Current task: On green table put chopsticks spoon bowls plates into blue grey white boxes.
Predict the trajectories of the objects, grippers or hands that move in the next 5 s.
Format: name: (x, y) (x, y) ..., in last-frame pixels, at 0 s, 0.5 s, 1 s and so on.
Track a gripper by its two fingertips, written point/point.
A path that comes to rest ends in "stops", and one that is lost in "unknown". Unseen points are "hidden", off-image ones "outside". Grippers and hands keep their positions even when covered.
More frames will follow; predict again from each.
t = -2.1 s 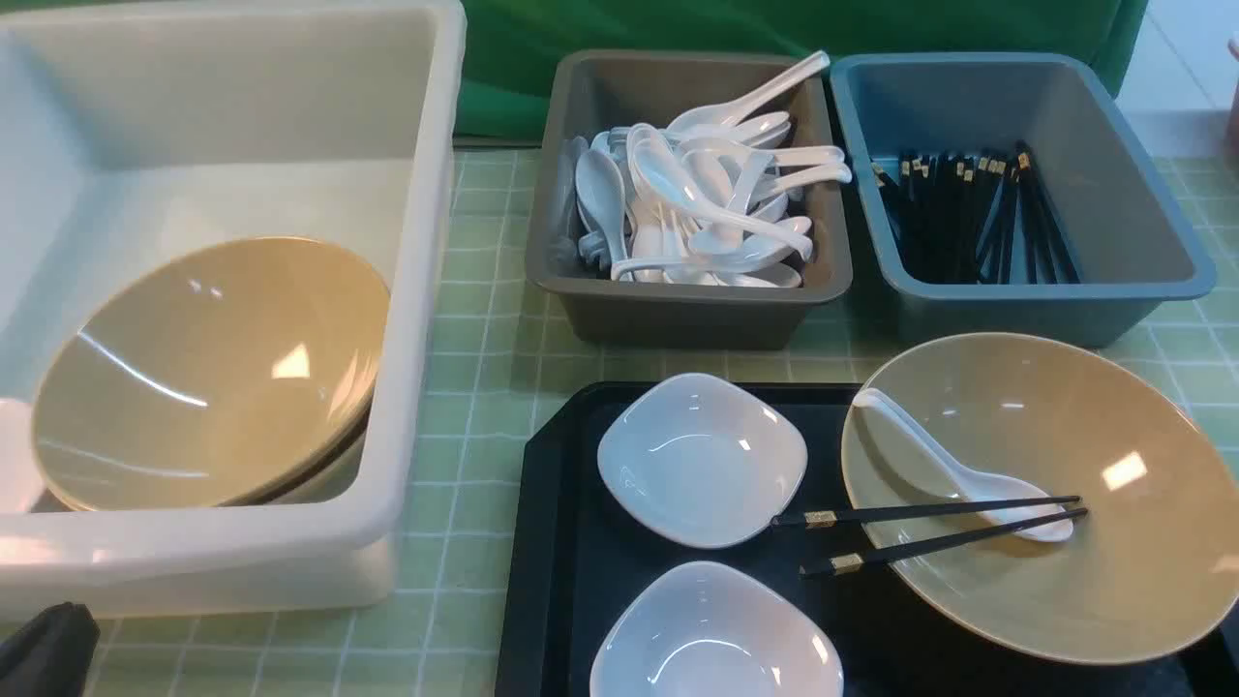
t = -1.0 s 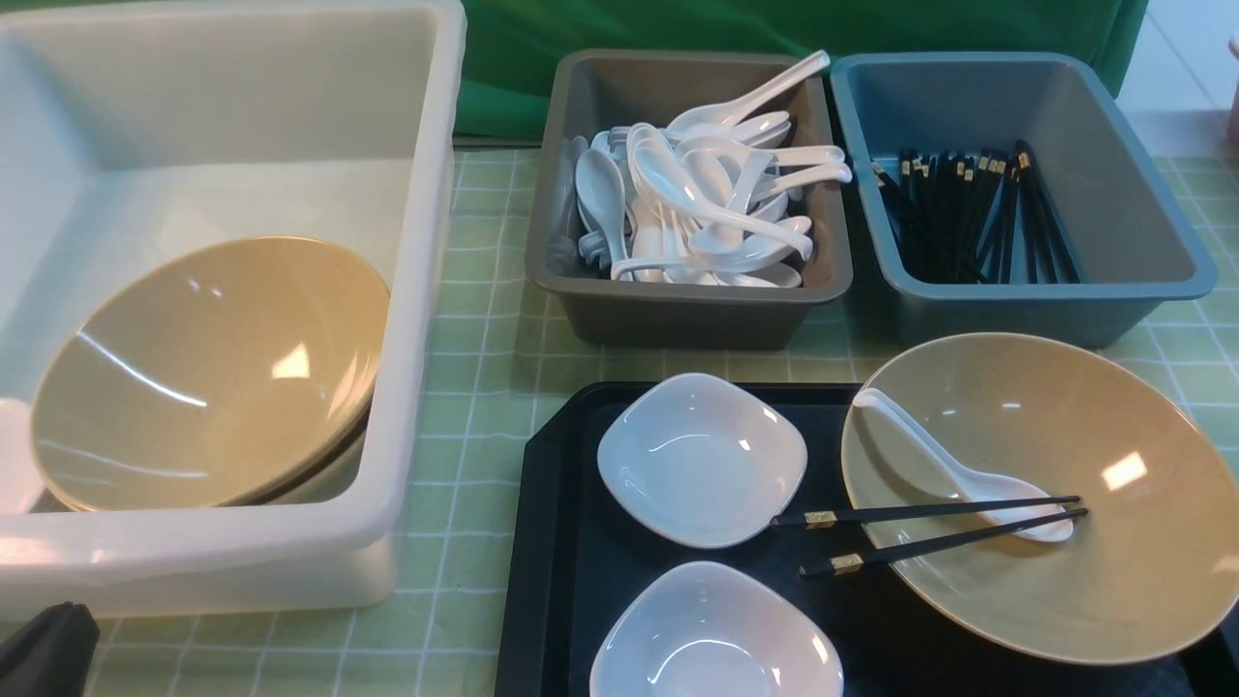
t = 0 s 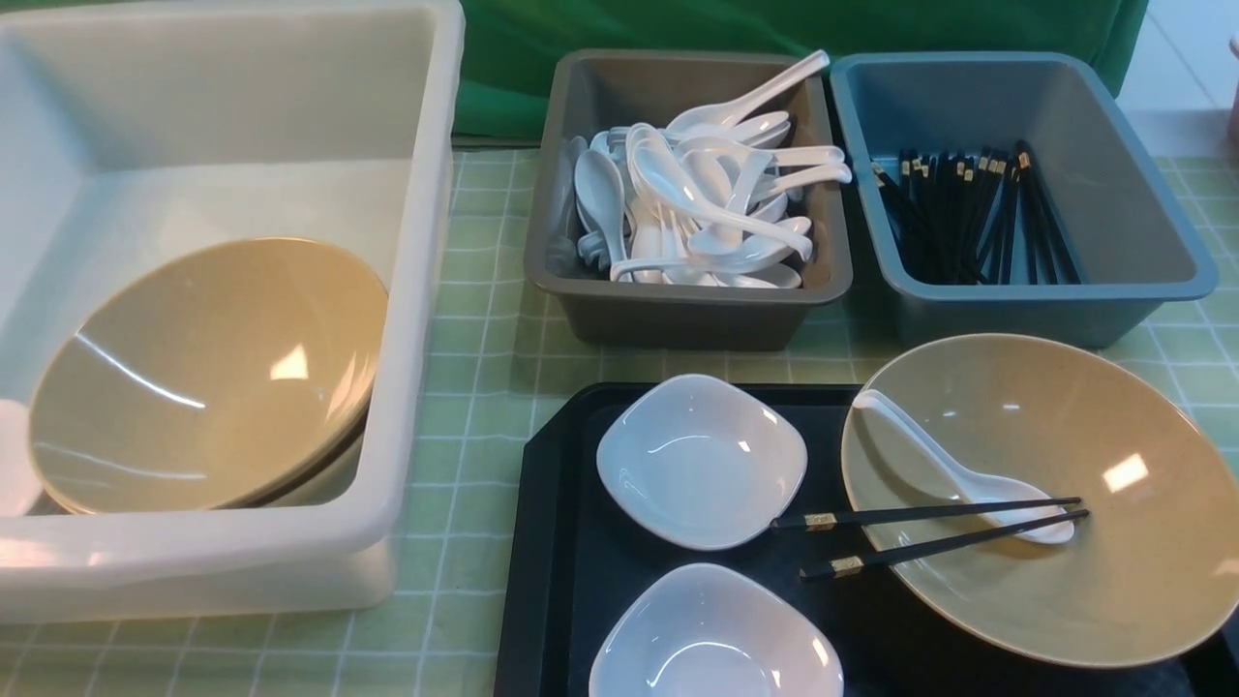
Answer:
black chopstick: (925, 511) (925, 511) (925, 511) (925, 511) (925, 511) (930, 500) (940, 473) (951, 408) (960, 194) (967, 160) (976, 211)
black chopstick: (943, 542) (943, 542) (943, 542) (943, 542) (943, 542) (942, 527) (939, 489) (941, 415) (962, 197) (964, 163) (953, 219)
robot's left gripper: outside outside (318, 281)/(318, 281) (548, 439)/(548, 439) (562, 452)/(562, 452) (569, 467)/(569, 467) (569, 468)/(569, 468) (571, 454)/(571, 454) (576, 373)/(576, 373) (583, 384)/(583, 384) (583, 392)/(583, 392)
robot's right gripper: outside outside (1168, 412)/(1209, 391) (972, 511)/(978, 460) (923, 540)/(913, 452) (917, 522)/(912, 470) (917, 491)/(916, 482) (902, 383)/(905, 376) (1005, 86)/(1011, 90) (989, 111)/(1014, 123) (1007, 61)/(1065, 44)

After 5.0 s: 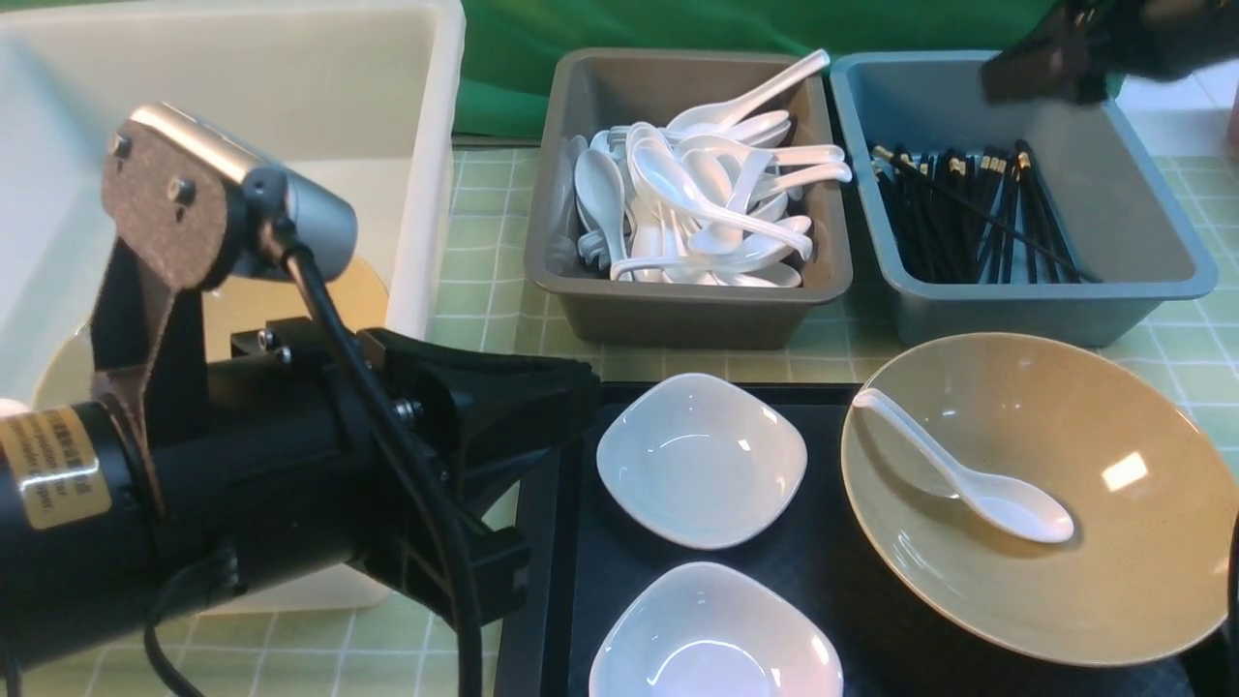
white soup spoon: (976, 478) (976, 478) (976, 478) (973, 485) (925, 334) (779, 184) (706, 175) (712, 209) stops
robot's left gripper: (583, 392)/(583, 392) (543, 358)/(543, 358) (517, 327)/(517, 327) (516, 329)/(516, 329) (518, 331)/(518, 331) (514, 348)/(514, 348) (482, 445)/(482, 445) (542, 459)/(542, 460) (696, 500)/(696, 500) (784, 477)/(798, 481) (757, 459)/(841, 477)
robot's right gripper: (1007, 61)/(1065, 44) (956, 375)/(989, 320) (926, 436)/(956, 385) (923, 430)/(930, 416) (904, 323)/(913, 311) (747, 18)/(760, 15) (726, 116)/(764, 99) (897, 62)/(955, 20) (1154, 479)/(1195, 440) (1203, 583)/(1206, 579) outside

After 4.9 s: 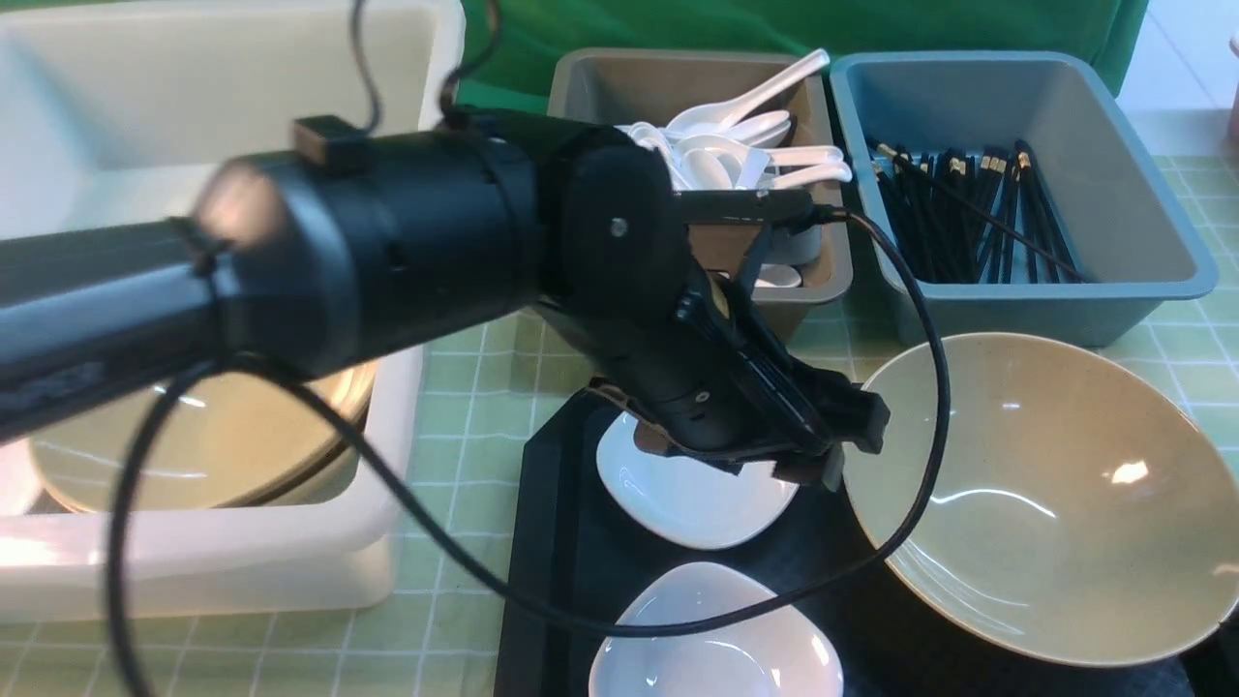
large tan bowl: (1047, 498) (1047, 498) (1006, 493) (809, 390) (508, 219) (213, 254) (177, 323) (166, 361) (174, 366) (186, 364) (186, 364)
robot's left gripper: (754, 460)/(830, 476) (824, 457)/(911, 469) (835, 444)/(838, 444) (781, 313)/(784, 312) (466, 193)/(469, 191) (17, 280)/(20, 277) outside outside/(2, 377) outside/(31, 401) outside/(78, 315) (530, 416)/(621, 418)
robot's right gripper: outside outside outside (1167, 508)/(1172, 498) (1072, 399)/(1076, 385) (827, 338)/(831, 323) (621, 360)/(625, 342) (622, 362)/(627, 340) (666, 393)/(672, 369) (774, 374)/(781, 346) (959, 408)/(967, 370)

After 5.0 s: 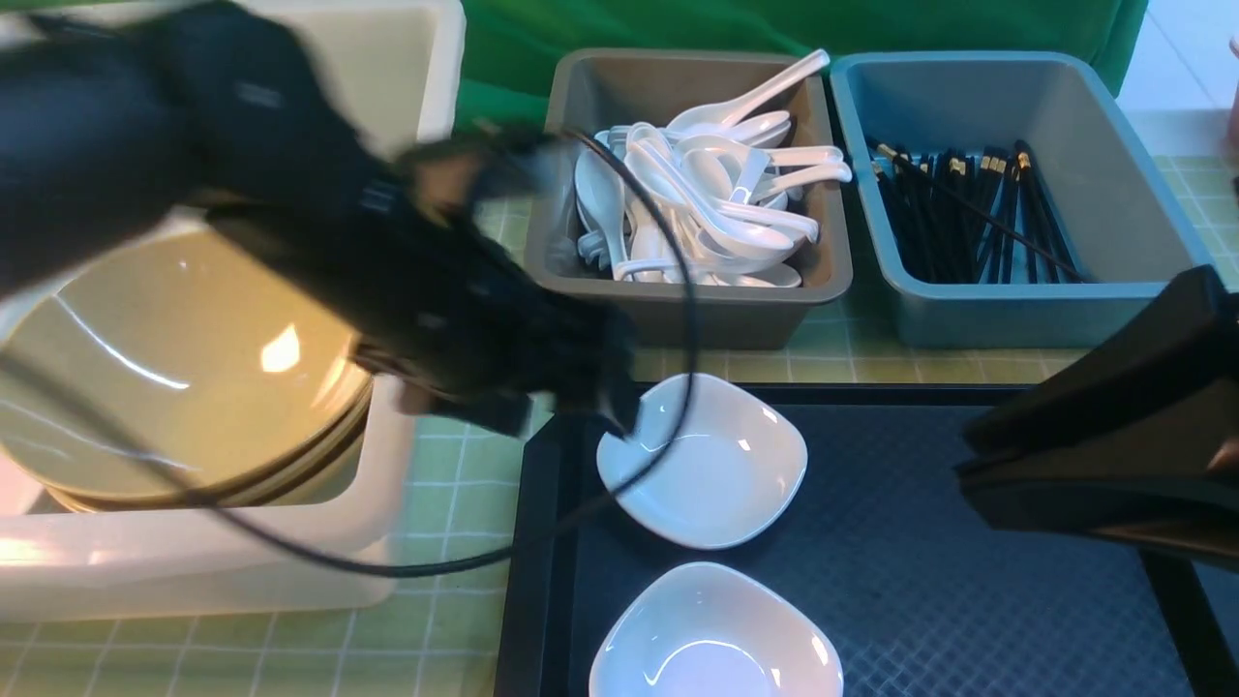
small white dish: (703, 461) (703, 461) (703, 461) (709, 464) (728, 453) (699, 350) hidden hidden hidden hidden hidden
robot's left gripper: (530, 416)/(621, 418) (617, 415)/(687, 424) (616, 421)/(683, 432) (624, 465)/(667, 473) (663, 459)/(665, 459) (573, 274)/(575, 275) outside outside outside outside (251, 201)/(339, 189)
robot's right gripper: (959, 408)/(967, 370) (964, 408)/(972, 368) (964, 410)/(973, 366) (964, 411)/(973, 365) (964, 413)/(974, 363) (958, 391)/(968, 339) (803, 388)/(813, 337) (706, 397)/(715, 343) (709, 417)/(716, 359) (709, 419)/(717, 358) (955, 404)/(966, 343)

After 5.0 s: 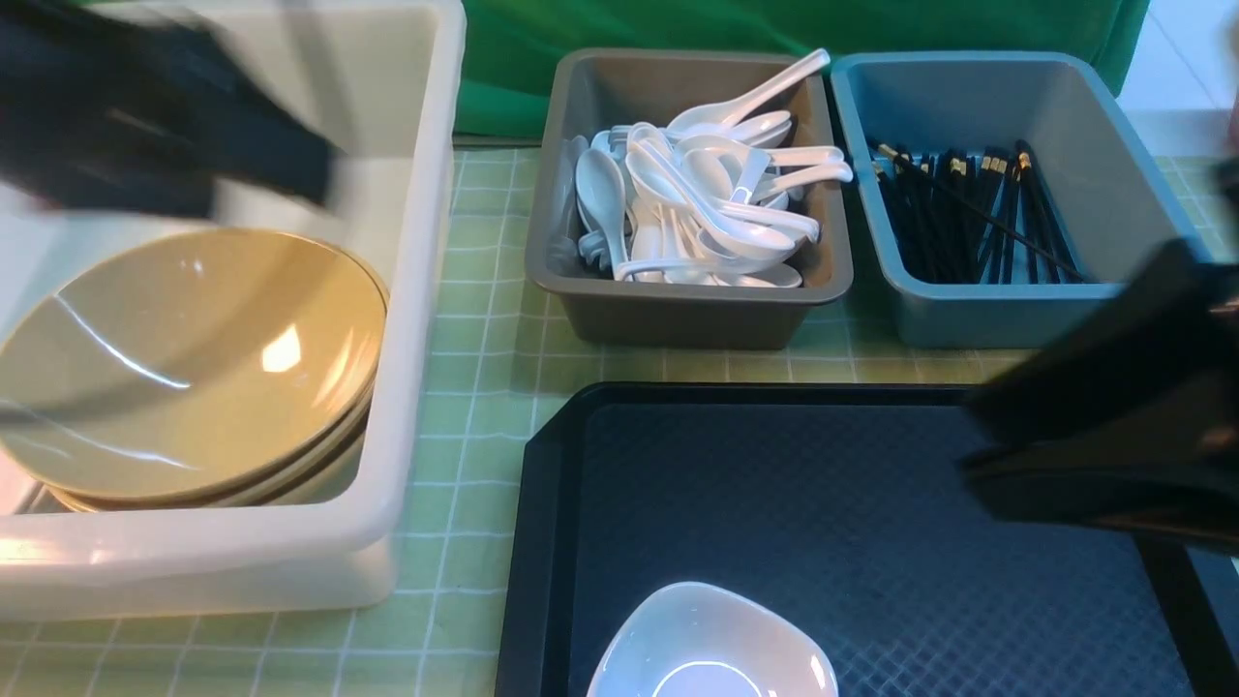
small white dish: (712, 676) (712, 676) (685, 598) (651, 500) (565, 370) (62, 228) hidden hidden hidden hidden hidden
robot's left gripper: (251, 201)/(339, 189) (612, 588)/(681, 632) (649, 637)/(688, 655) (676, 606)/(678, 607) (468, 344)/(470, 344) outside outside outside outside outside outside
robot's right gripper: (955, 404)/(966, 343) (1212, 378)/(1225, 303) outside outside outside (935, 233)/(936, 227) (912, 243)/(913, 237) (911, 251)/(912, 245) (910, 256)/(913, 246) (911, 268)/(913, 256) (945, 253)/(949, 242)

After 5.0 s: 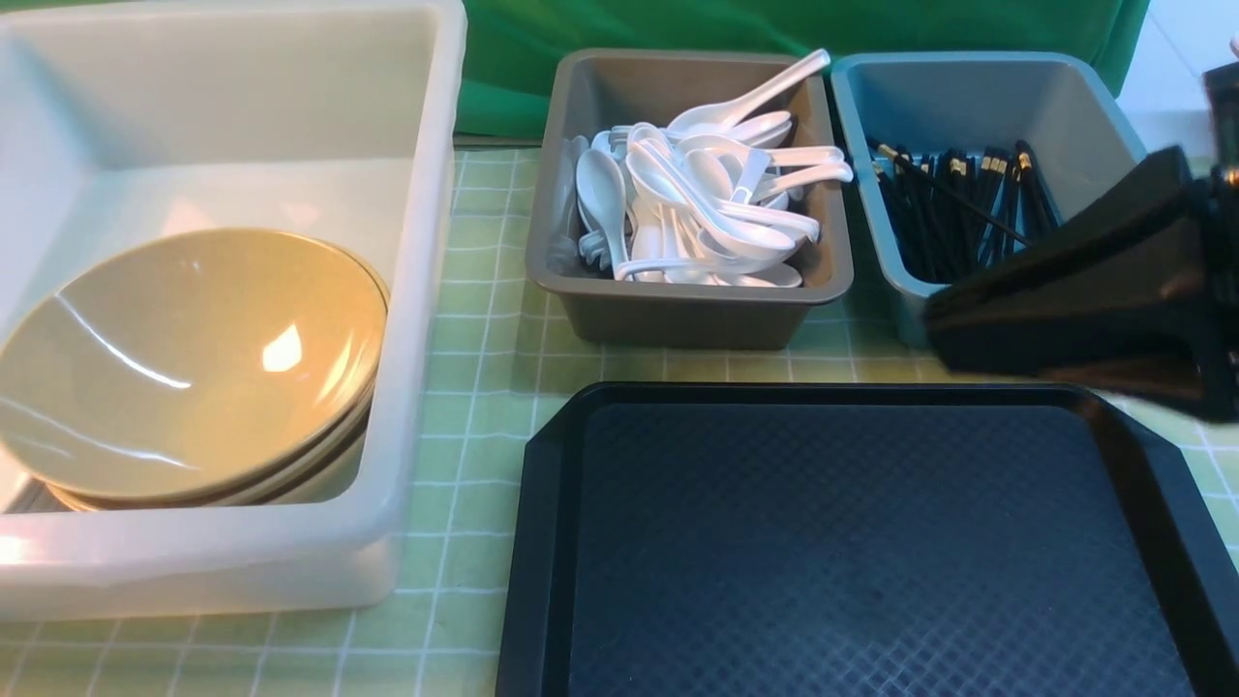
robot's left gripper: outside (353, 253)/(372, 253) (140, 370)/(140, 370) (148, 538)/(148, 538) (139, 517)/(139, 517) outside (73, 623)/(74, 623) (103, 626)/(103, 626) stops
robot's right gripper: (945, 253)/(949, 242) (1126, 230)/(1134, 223) outside outside outside outside outside outside outside outside outside

